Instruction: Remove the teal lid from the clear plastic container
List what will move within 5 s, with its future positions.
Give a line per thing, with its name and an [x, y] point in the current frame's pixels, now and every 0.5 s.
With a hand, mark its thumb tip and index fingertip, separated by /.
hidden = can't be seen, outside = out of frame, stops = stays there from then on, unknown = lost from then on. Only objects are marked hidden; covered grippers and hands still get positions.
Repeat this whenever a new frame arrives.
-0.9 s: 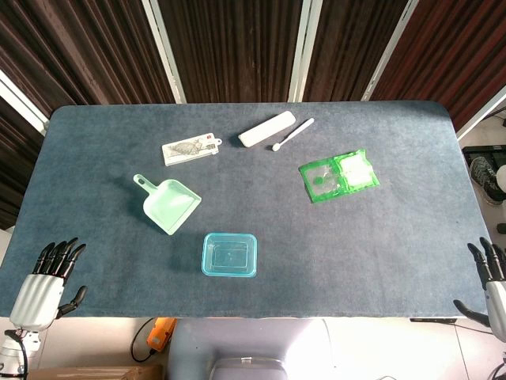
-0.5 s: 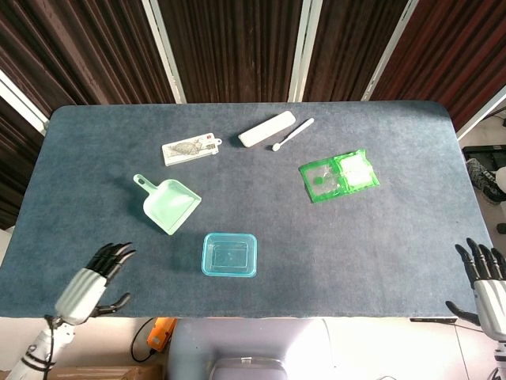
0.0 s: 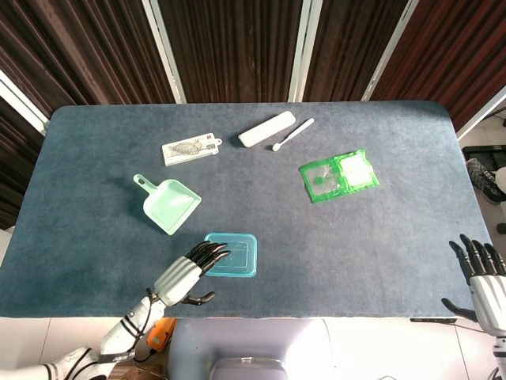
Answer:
teal plastic lid: [229, 255] [229, 255] [229, 253] [228, 252] [237, 261] [243, 264] [248, 267] stops
clear plastic container: [229, 255] [229, 255] [229, 254] [228, 253] [237, 261] [243, 265] [248, 268] stops
left robot hand: [214, 294]/[230, 253] [222, 283]/[238, 243] [225, 275]/[241, 235] [221, 275]/[237, 232] [229, 284]/[245, 240] [235, 286]/[250, 244] [239, 288]/[255, 246] stops
right robot hand: [443, 299]/[451, 242] [443, 303]/[449, 245] [442, 306]/[447, 247] [435, 304]/[439, 245] [380, 287]/[368, 239] [318, 281]/[307, 255] [281, 292]/[272, 273] [269, 294]/[262, 280] [266, 294]/[261, 279] stops

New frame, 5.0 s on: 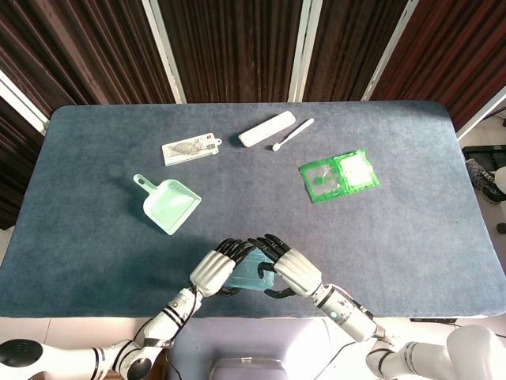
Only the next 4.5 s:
teal plastic lid: [248, 267] [247, 264] [247, 267] [247, 268] [248, 266] [252, 256] [266, 239] [320, 231] [326, 241] [325, 244]
clear plastic container: [248, 268] [247, 265] [247, 269] [246, 271] [247, 274] [248, 274] [246, 272] [242, 277] stops
left robot hand: [240, 289]/[255, 247] [239, 288]/[254, 246] [238, 292]/[255, 250] [237, 293]/[255, 251] [242, 295]/[255, 255] [236, 289]/[253, 249] [225, 273]/[238, 234] [181, 265]/[191, 224] [150, 258]/[155, 216] [103, 270]/[105, 227]
right robot hand: [265, 291]/[261, 277] [265, 286]/[261, 271] [268, 284]/[259, 267] [267, 282]/[258, 269] [269, 279]/[262, 268] [270, 268]/[265, 256] [288, 255]/[281, 241] [335, 240]/[328, 227] [342, 260]/[321, 224] [391, 275]/[375, 226]

